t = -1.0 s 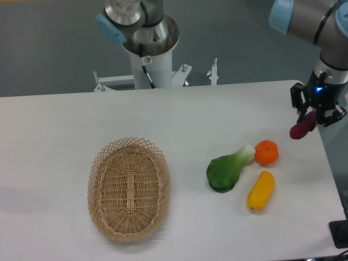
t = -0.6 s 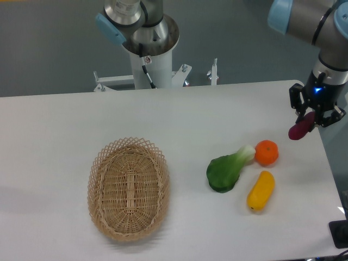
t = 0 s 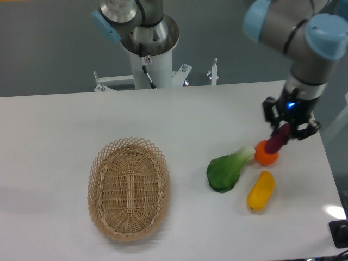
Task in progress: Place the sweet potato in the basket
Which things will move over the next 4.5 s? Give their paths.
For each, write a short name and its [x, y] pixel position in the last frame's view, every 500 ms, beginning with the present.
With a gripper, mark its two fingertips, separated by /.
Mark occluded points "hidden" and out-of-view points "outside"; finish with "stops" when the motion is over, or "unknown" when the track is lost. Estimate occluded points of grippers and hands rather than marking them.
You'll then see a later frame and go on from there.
purple sweet potato: [278, 138] [217, 163] [159, 182] [135, 190] stops
gripper: [285, 140]/[279, 137] [223, 162]/[217, 159] [162, 182]/[156, 179] [136, 194]/[130, 191] [134, 194]/[128, 191] [137, 194]/[126, 188] [147, 197]/[121, 185] [180, 187]/[148, 179] [239, 155]/[205, 147] [275, 123]/[244, 108]

